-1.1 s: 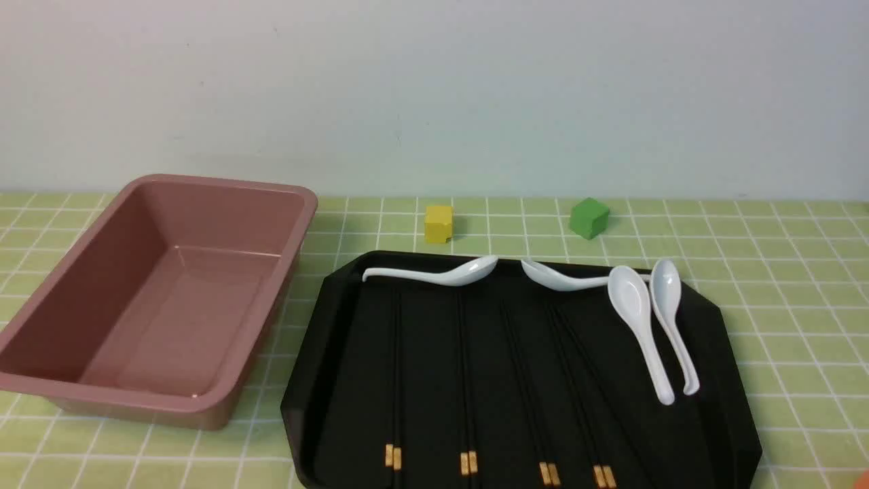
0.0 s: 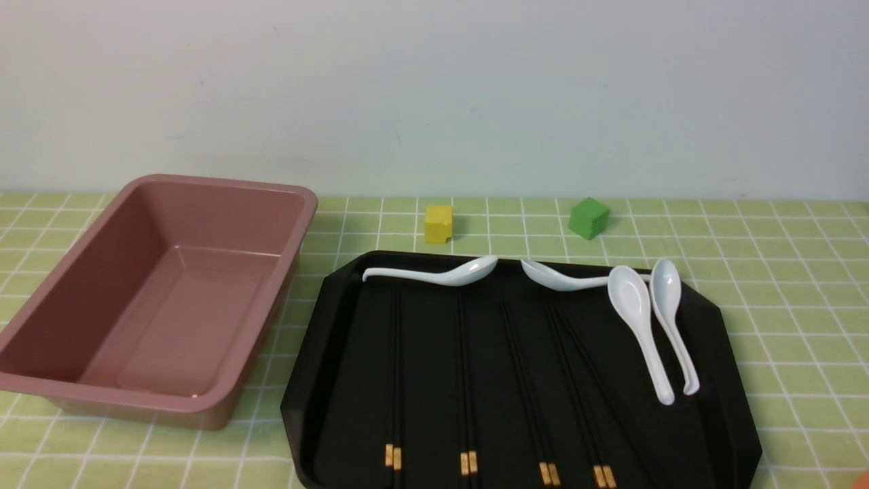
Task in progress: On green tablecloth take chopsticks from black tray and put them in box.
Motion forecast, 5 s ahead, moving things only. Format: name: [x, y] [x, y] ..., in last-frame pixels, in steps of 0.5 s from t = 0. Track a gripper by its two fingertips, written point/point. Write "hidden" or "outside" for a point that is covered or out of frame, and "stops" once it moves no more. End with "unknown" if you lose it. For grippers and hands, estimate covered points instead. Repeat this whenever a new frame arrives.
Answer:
black chopstick with gold band: [392, 388] [392, 388] [392, 388] [392, 388] [392, 388] [392, 388] [392, 388] [370, 357] [259, 235] [162, 255] [175, 333]
black chopstick with gold band: [399, 388] [399, 388] [399, 388] [399, 388] [399, 388] [399, 388] [399, 389] [376, 358] [266, 236] [168, 257] [231, 330]
robot's left gripper: outside [75, 481]/[67, 463] outside [289, 478]/[289, 478] [367, 424]/[402, 414] [374, 429]/[409, 423] [377, 436]/[408, 429] [401, 432]/[415, 428] [196, 276]/[213, 274] [155, 299]/[174, 295] [124, 298]/[130, 297]

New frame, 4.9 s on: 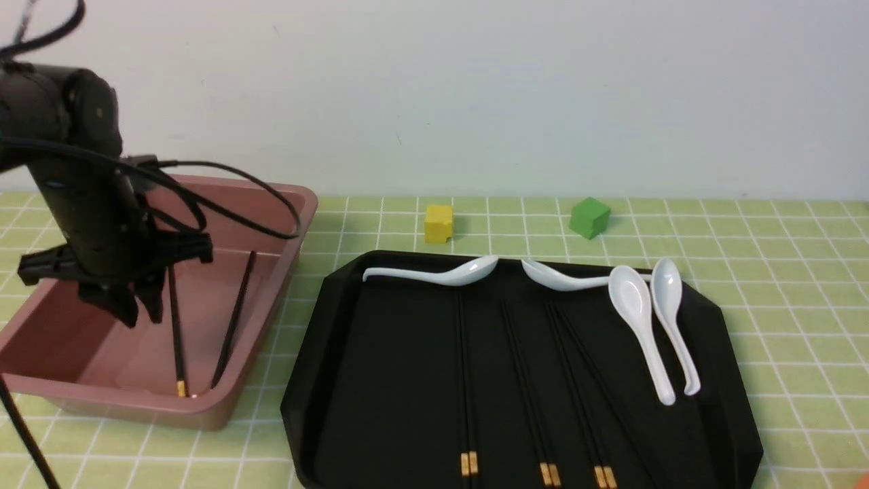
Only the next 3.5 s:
robot's left gripper: [137, 321]/[160, 318] [22, 290]/[23, 290] outside outside outside outside outside outside

